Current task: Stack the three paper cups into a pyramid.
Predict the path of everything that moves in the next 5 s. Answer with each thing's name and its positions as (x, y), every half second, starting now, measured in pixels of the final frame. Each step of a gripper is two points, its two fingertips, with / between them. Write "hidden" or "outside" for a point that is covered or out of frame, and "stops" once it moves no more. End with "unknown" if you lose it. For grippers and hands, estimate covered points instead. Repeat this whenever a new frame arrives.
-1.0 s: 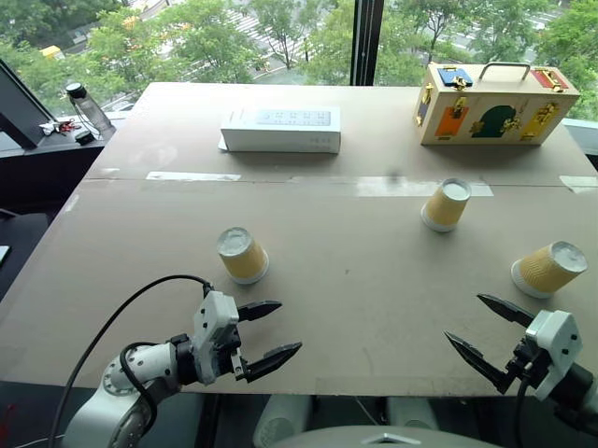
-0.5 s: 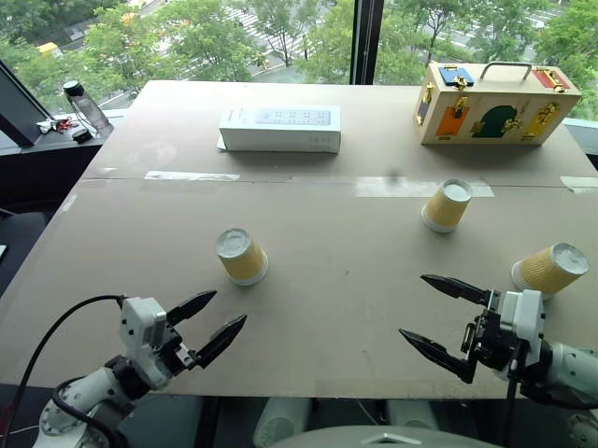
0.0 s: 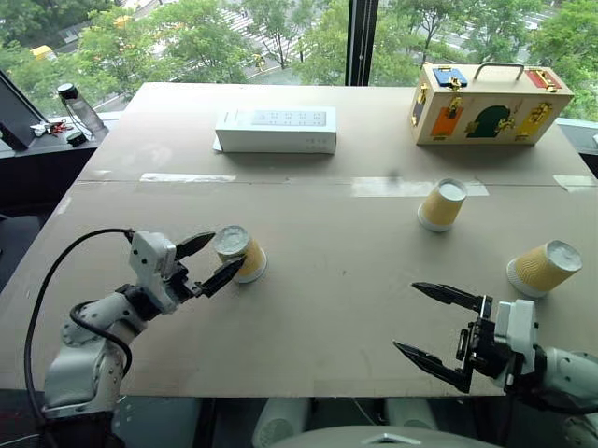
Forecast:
yellow paper cup: (242, 256) (279, 243) (316, 229) (323, 227) stops
yellow paper cup: (544, 268) (544, 268) (544, 268) (544, 268) (544, 268) (526, 259) (417, 231) (367, 231) (360, 232) stops
yellow paper cup: (439, 203) (439, 203) (439, 203) (439, 203) (439, 203) (439, 203) (439, 203) (439, 203) (439, 203) (438, 202) (417, 192)
left gripper: (216, 233)/(247, 256) (263, 219)/(291, 245) (311, 205)/(335, 234) (308, 197)/(325, 229) (327, 236)/(332, 288) (332, 250)/(335, 305) (277, 253)/(290, 295) (253, 256)/(272, 294) (249, 253)/(269, 291) (255, 246)/(273, 287) (245, 250)/(262, 291)
right gripper: (411, 284)/(392, 342) (430, 277)/(401, 327) (448, 270)/(410, 313) (481, 249)/(438, 278) (553, 255)/(518, 263) (550, 245)/(520, 248) (437, 207)/(410, 227) (381, 205)/(359, 230) (394, 190)/(366, 223) (446, 159)/(413, 182) (430, 170)/(404, 187)

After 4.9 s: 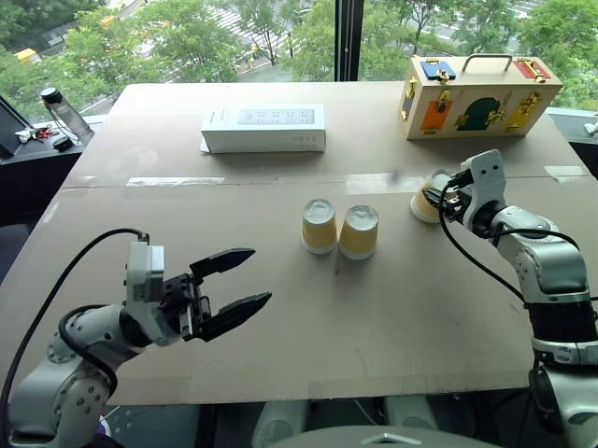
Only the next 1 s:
yellow paper cup: (435, 196) (348, 174) (338, 189)
left gripper: (255, 250)/(272, 293) (206, 247)/(222, 284) (200, 259)/(218, 295)
right gripper: (446, 177)/(422, 190) (366, 143)/(333, 175) (354, 163)/(330, 204)

